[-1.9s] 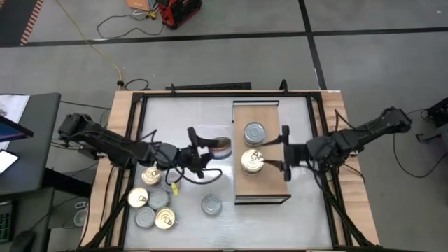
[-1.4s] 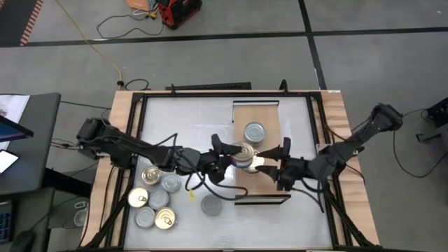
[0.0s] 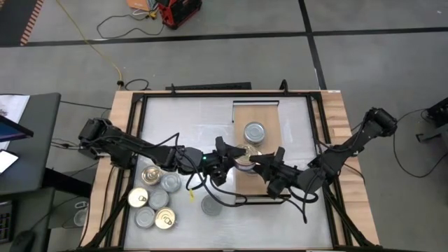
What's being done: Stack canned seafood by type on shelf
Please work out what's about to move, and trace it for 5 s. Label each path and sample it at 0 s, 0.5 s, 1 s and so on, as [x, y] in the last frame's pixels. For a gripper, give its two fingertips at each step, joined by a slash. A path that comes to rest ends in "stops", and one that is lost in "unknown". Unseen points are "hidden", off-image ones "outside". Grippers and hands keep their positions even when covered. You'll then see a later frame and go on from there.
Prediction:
robot's left gripper: [246, 151]/[244, 159] [240, 143]/[240, 157] [242, 156]/[240, 173] [242, 156]/[240, 173] [243, 157]/[241, 175] [241, 154]/[240, 171] [238, 159]/[236, 178] [203, 176]/[203, 193] [208, 183]/[211, 199] [208, 187]/[211, 196] [205, 176]/[205, 177]
robot's right gripper: [250, 164]/[251, 156] [259, 169]/[261, 161] [259, 166]/[261, 157] [257, 167]/[259, 155] [256, 170]/[258, 156] [257, 172]/[259, 157] [260, 178]/[262, 163] [280, 158]/[285, 140] [285, 139]/[292, 124] stops

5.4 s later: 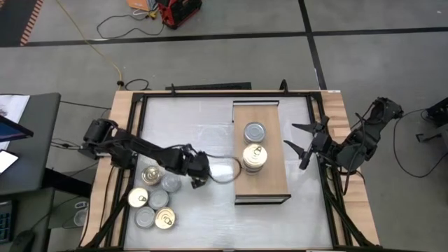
silver can: hidden hidden hidden [197, 166] [198, 165] [198, 161] [197, 147] [196, 142] [197, 142] [197, 143] hidden
robot's left gripper: [199, 164]/[199, 164] [192, 151]/[192, 151] [197, 154]/[197, 154] [195, 150]/[198, 156] [199, 153]/[201, 160] [198, 152]/[199, 152] [188, 143]/[188, 143] [190, 133]/[190, 133] [188, 128]/[188, 128] [192, 130]/[197, 137] [202, 136]/[201, 149]

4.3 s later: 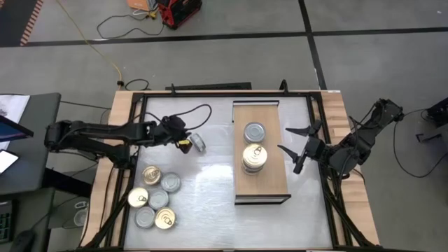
gold-lidded can with purple label: [254, 157] [260, 158] [265, 158] [270, 158] stops
gold pull-tab can: [252, 162] [258, 163] [263, 163] [267, 164] stops
silver can: [197, 143] hidden hidden hidden hidden hidden hidden hidden [229, 114] [245, 120] [253, 125]
robot's left gripper: [189, 130]/[192, 133] [198, 133]/[200, 146] [206, 141]/[201, 153] [203, 139]/[197, 150] [202, 136]/[194, 146] [200, 138]/[191, 147] [192, 144]/[188, 148] [189, 143]/[187, 148] [222, 115]/[223, 121] [246, 121]/[247, 125] [252, 121]/[253, 124]

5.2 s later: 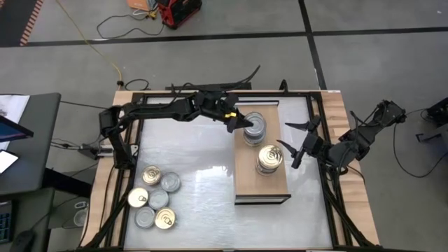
robot's left gripper: [252, 122]/[253, 125] [252, 126]/[254, 129] [252, 125]/[254, 129] [250, 123]/[253, 132] [251, 120]/[252, 132] [248, 121]/[250, 132] [248, 120]/[251, 133] [249, 112]/[251, 128] [236, 125]/[236, 144] [190, 151]/[194, 169] [162, 161]/[168, 176]

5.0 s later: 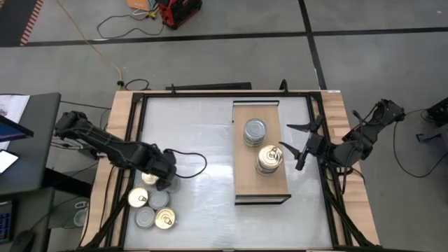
gold pull-tab can: [151, 176] [151, 176] [151, 176] hidden [169, 161] [169, 162] [169, 162] [167, 162] [167, 162] [167, 162] hidden
robot's left gripper: [162, 161]/[168, 176] [145, 157]/[151, 173] [155, 156]/[158, 172] [172, 139]/[177, 154] [178, 139]/[182, 153] [174, 142]/[173, 151] [174, 147]/[174, 150] [173, 148]/[173, 151] [171, 150]/[171, 151] [171, 152]/[171, 153] [184, 132]/[184, 132]

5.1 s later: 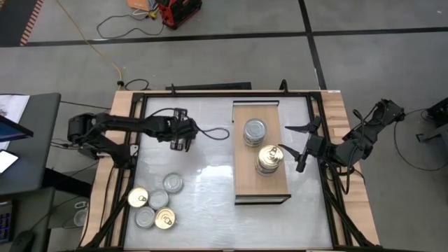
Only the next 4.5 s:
gold pull-tab can: hidden hidden [190, 130] [189, 130] [188, 139] hidden hidden [189, 138] [182, 140] [181, 145]
robot's left gripper: [186, 126]/[186, 126] [187, 133]/[187, 134] [188, 134]/[187, 141] [185, 134]/[185, 136] [184, 147]/[184, 147] [188, 150]/[188, 151] [194, 134]/[190, 147] [191, 128]/[188, 140] [188, 138]/[187, 146] [184, 138]/[183, 146]

